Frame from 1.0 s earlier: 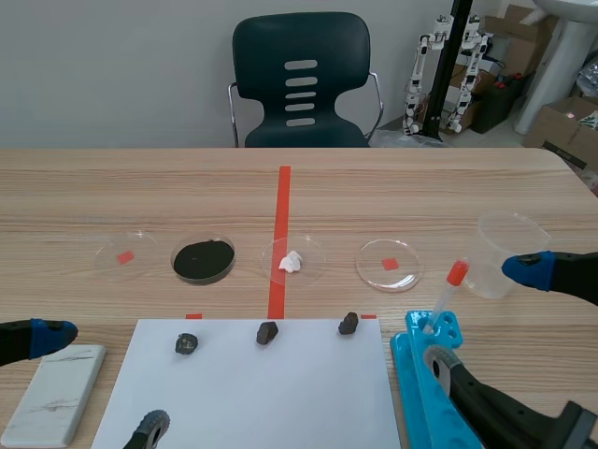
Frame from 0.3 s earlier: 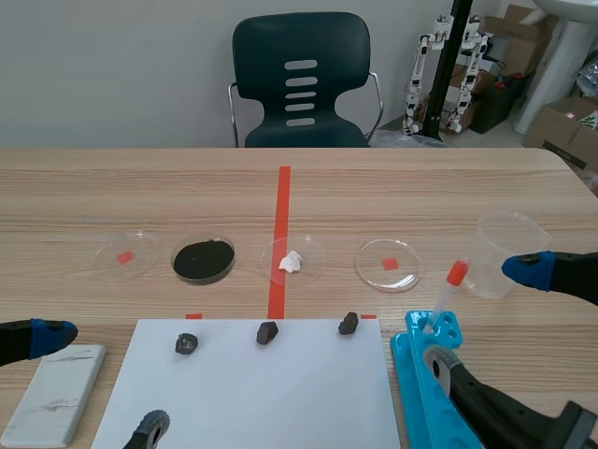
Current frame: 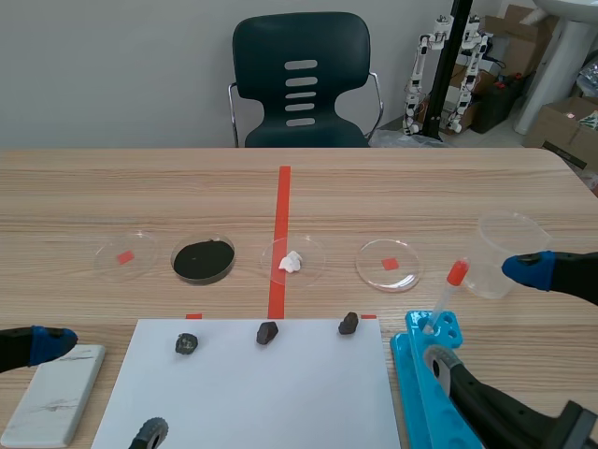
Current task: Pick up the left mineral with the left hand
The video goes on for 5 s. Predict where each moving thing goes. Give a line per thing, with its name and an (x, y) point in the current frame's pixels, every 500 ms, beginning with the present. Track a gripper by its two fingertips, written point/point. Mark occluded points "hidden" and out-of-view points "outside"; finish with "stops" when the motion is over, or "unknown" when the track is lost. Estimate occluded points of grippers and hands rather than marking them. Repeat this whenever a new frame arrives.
robot's left gripper: (66, 345)/(147, 416) (68, 342)/(156, 367) (100, 335)/(186, 330) (132, 334)/(211, 321) (129, 357)/(207, 342) (143, 353)/(220, 342) (161, 343)/(223, 338) (177, 339)/(206, 337) (185, 336)/(197, 335) (160, 303)/(172, 303) (128, 276)/(143, 280)

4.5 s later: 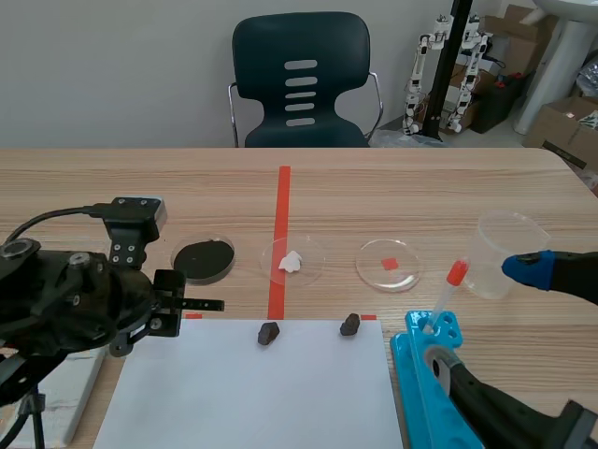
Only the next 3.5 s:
robot's left gripper: (160, 303)/(172, 303) (128, 276)/(143, 280) (109, 358)/(126, 369) (110, 351)/(127, 361) stops

